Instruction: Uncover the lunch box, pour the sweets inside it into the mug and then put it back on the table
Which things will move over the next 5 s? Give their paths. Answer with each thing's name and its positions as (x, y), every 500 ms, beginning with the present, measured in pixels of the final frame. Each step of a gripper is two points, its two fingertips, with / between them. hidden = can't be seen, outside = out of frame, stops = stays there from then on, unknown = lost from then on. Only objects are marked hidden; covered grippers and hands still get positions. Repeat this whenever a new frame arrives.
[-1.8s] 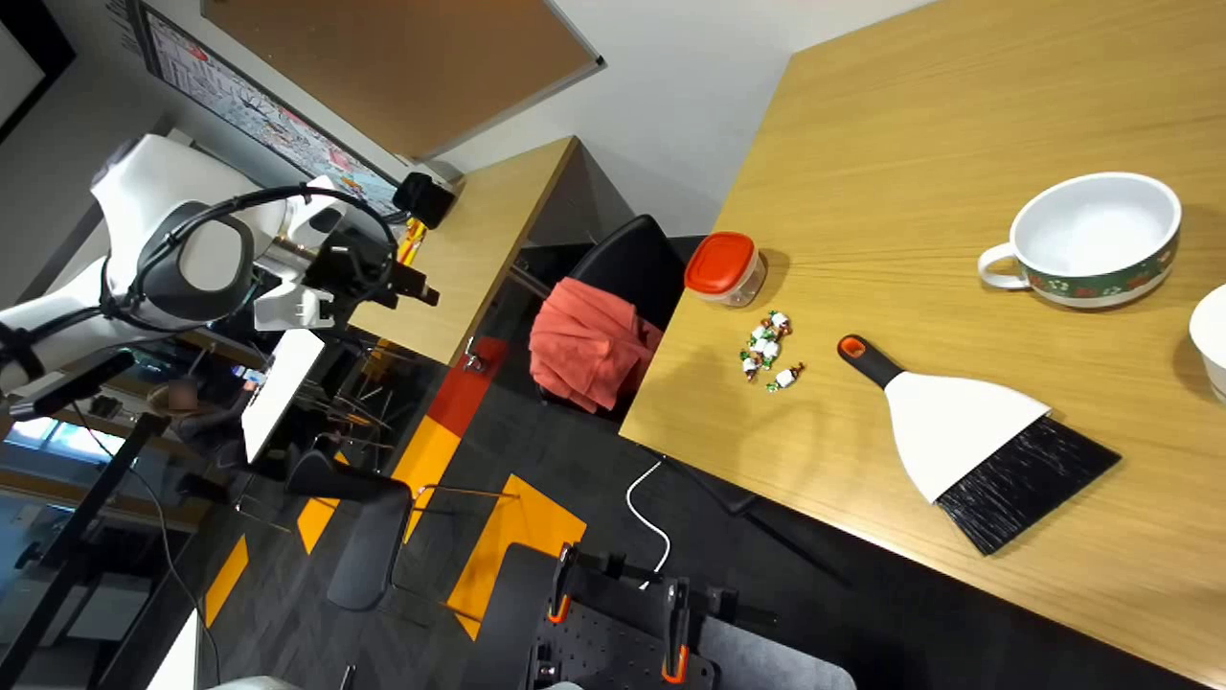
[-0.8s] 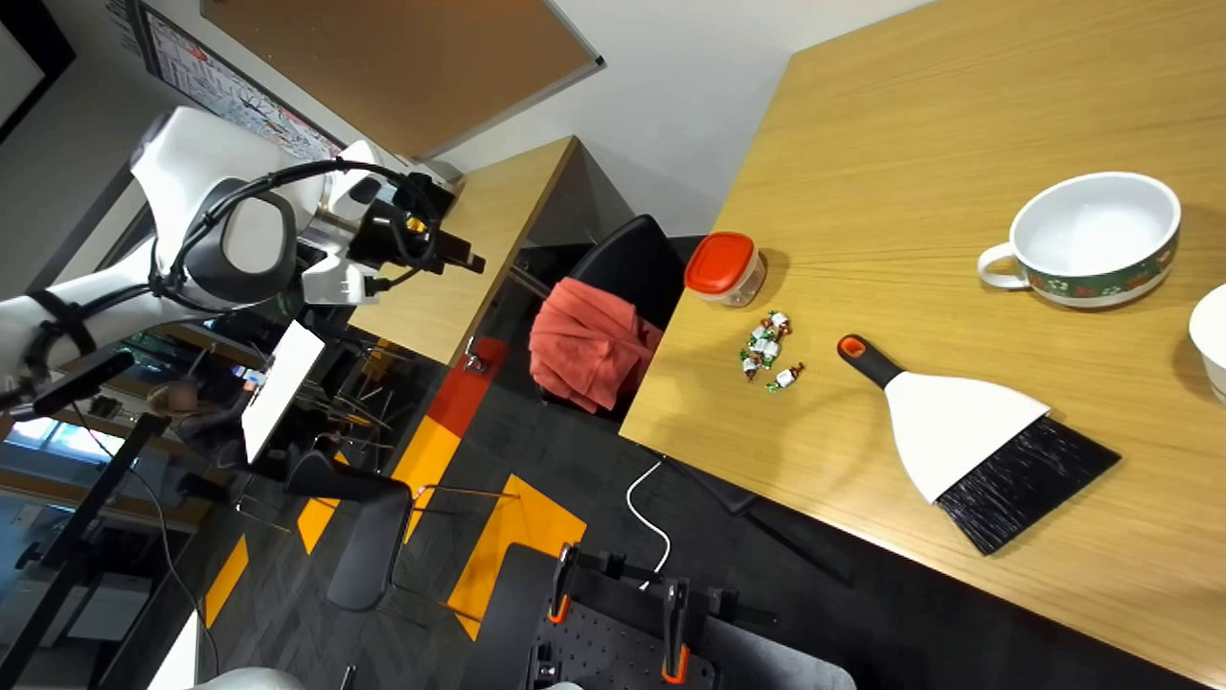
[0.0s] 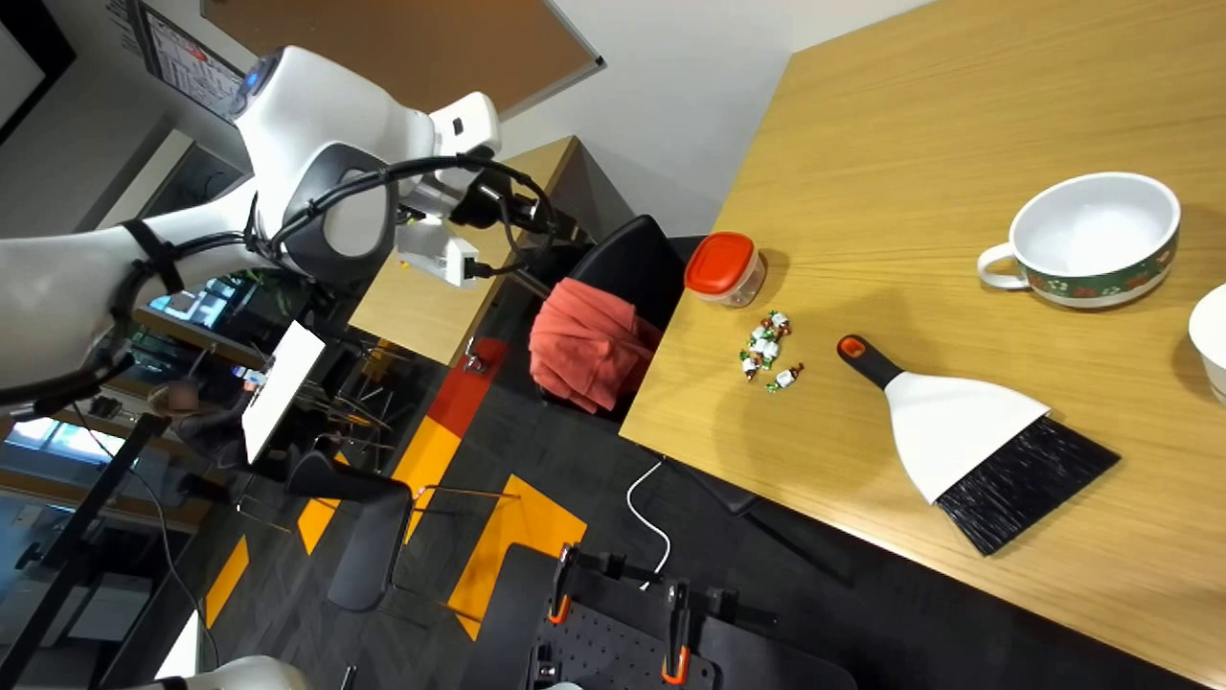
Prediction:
gripper: (580, 237)/(537, 227) (624, 235)/(575, 220) (642, 244)/(591, 228) (661, 248)/(610, 232) (726, 260)/(675, 242) (746, 268)/(696, 252) (747, 266)/(698, 251) (741, 265)/(707, 256) (749, 272)/(719, 265) (745, 267)/(730, 264) (749, 268)/(733, 264)

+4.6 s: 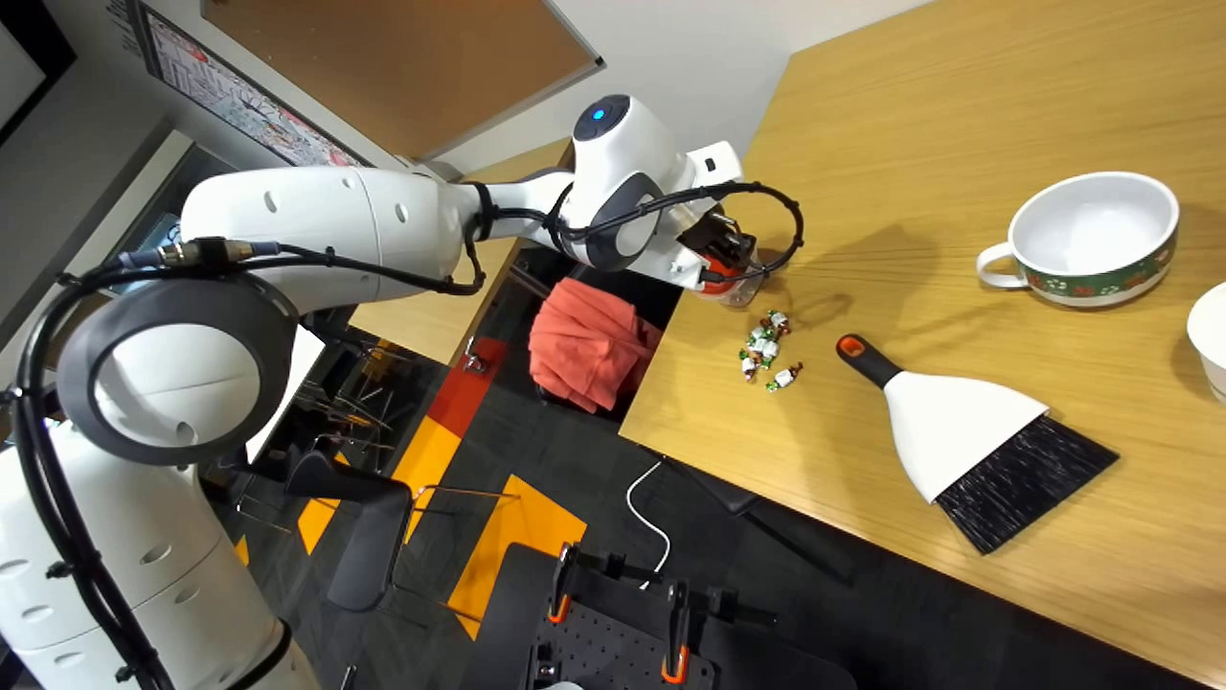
red lunch box lid: (718, 263) (718, 263) (718, 259) (717, 253) (718, 236) (735, 227) (776, 201) (809, 174) (818, 171) (840, 199) (846, 204)
clear plastic lunch box: (730, 272) (730, 272) (729, 268) (727, 263) (749, 258) (759, 261) stops
batch of wrapped sweets: (738, 284) (738, 284) (738, 280) (737, 274) (753, 270) stops
gripper: (745, 267)/(731, 264) (749, 268)/(734, 264) (744, 266)/(741, 265) (740, 255)/(736, 254) (741, 236)/(737, 235) (750, 236)/(746, 235) (800, 212)/(796, 210) (834, 186)/(830, 184) (838, 184)/(835, 181) (849, 194)/(837, 187) (854, 194)/(816, 174)

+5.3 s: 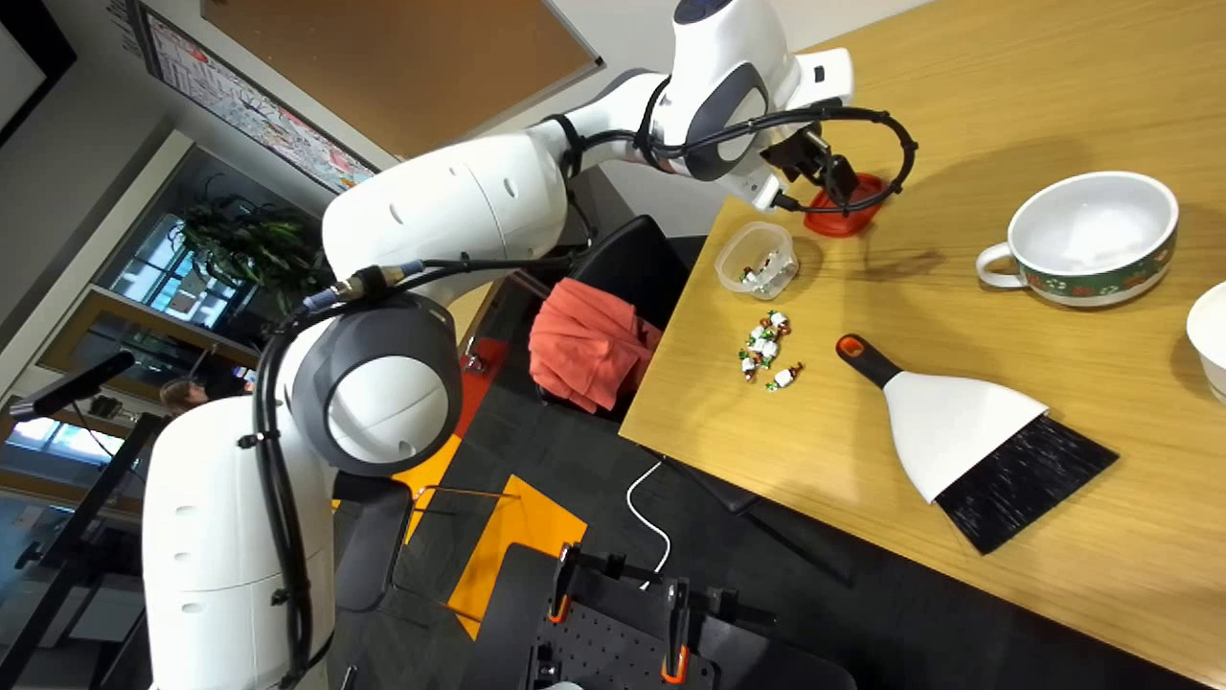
clear plastic lunch box: (759, 261) (759, 261) (759, 261) (759, 261) (759, 261) (759, 261) (759, 261) (758, 260) (756, 243) (778, 223) (829, 200)
batch of wrapped sweets: (760, 272) (760, 272) (760, 272) (760, 272) (760, 272) (760, 272) (760, 272) (760, 271) (759, 254) (781, 236) (829, 215)
gripper: (843, 200)/(797, 178) (815, 235)/(765, 215) (789, 292)/(742, 270) (785, 300)/(739, 280) (785, 292)/(739, 271) (795, 282)/(750, 261) (801, 279)/(763, 260) (791, 274)/(779, 268) (787, 265)/(782, 263) (791, 225)/(786, 223) (854, 209)/(848, 207)

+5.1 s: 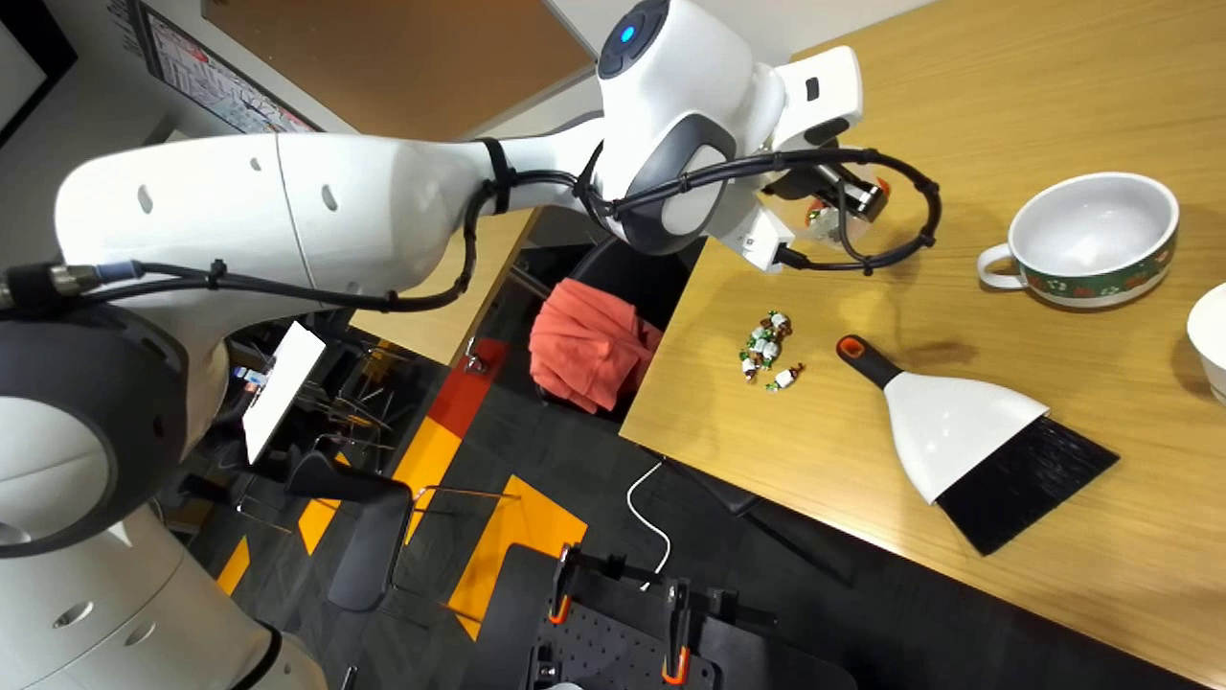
clear plastic lunch box: (835, 197) (931, 191) (983, 185) (1004, 189) (1094, 168) (1162, 155) (1178, 156) (1178, 161) (1178, 165) (1174, 159) (1174, 151)
batch of wrapped sweets: (835, 213) (929, 212) (981, 210) (1002, 214) (1098, 191) (1171, 185) (1191, 190) (1195, 194) (1199, 197) (1180, 187) (1176, 182)
gripper: (867, 210)/(861, 207) (968, 207)/(961, 203) (1037, 198)/(1029, 194) (1040, 203)/(1031, 199) (1125, 193)/(1117, 188) (1220, 170)/(1212, 165) outside outside (1211, 161)/(1205, 160) (1192, 144)/(1187, 145) (1189, 125)/(1185, 128)

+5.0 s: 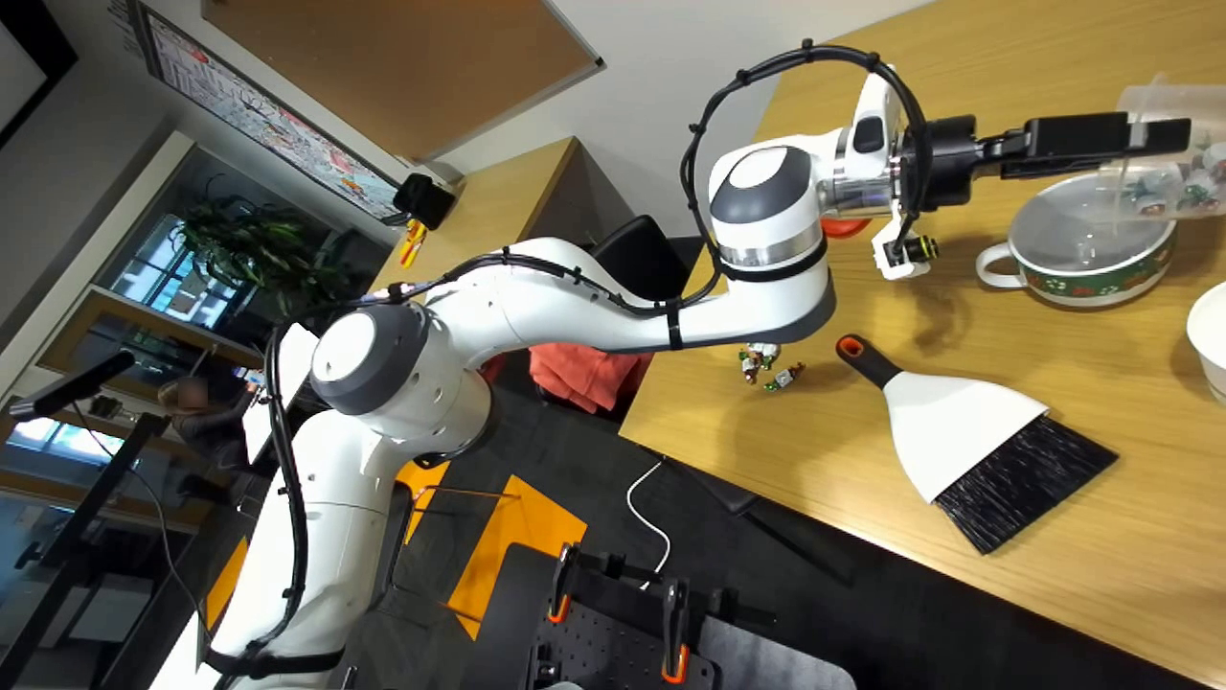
clear plastic lunch box: (1174, 151) (1174, 137) (1173, 123) (1171, 114) (1169, 110) (1169, 104) (1143, 100) (1069, 107) (992, 115) (904, 129) (848, 150)
batch of wrapped sweets: (1176, 182) (1159, 187) (1143, 192) (1123, 206) (1103, 232) (1096, 249) stops
gripper: (1189, 125)/(1185, 128) (1183, 90)/(1180, 96) (1174, 76)/(1172, 83) (1168, 64)/(1167, 71) (1161, 56)/(1162, 63) (1158, 65)/(1159, 72) (1175, 35)/(1172, 42) (1090, 74)/(1085, 78) (1008, 112)/(1002, 112) (933, 135)/(927, 133) (876, 165)/(870, 162)

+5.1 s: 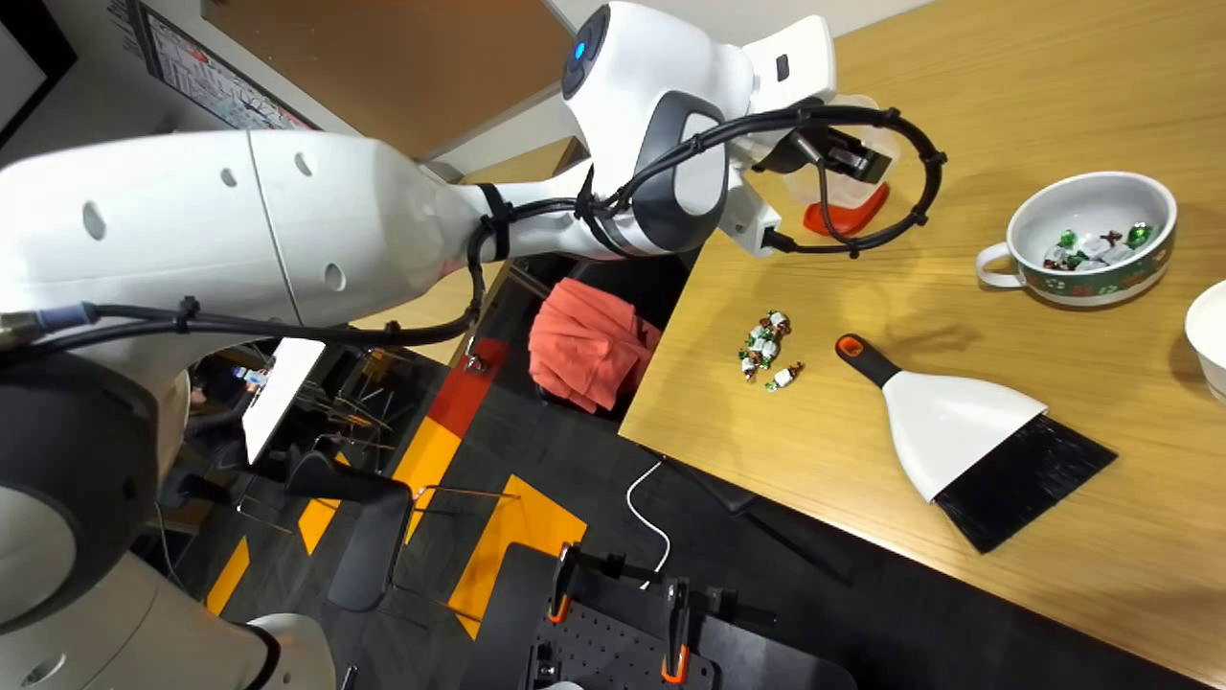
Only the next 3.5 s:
clear plastic lunch box: (841, 153) (851, 164) (862, 174) (891, 179) (912, 187) stops
gripper: (877, 165)/(871, 163) (888, 177)/(882, 173) (901, 195)/(896, 191) (924, 198)/(919, 193) (944, 200)/(940, 195) (943, 212)/(939, 207) (953, 216)/(929, 193) (939, 190)/(892, 151)

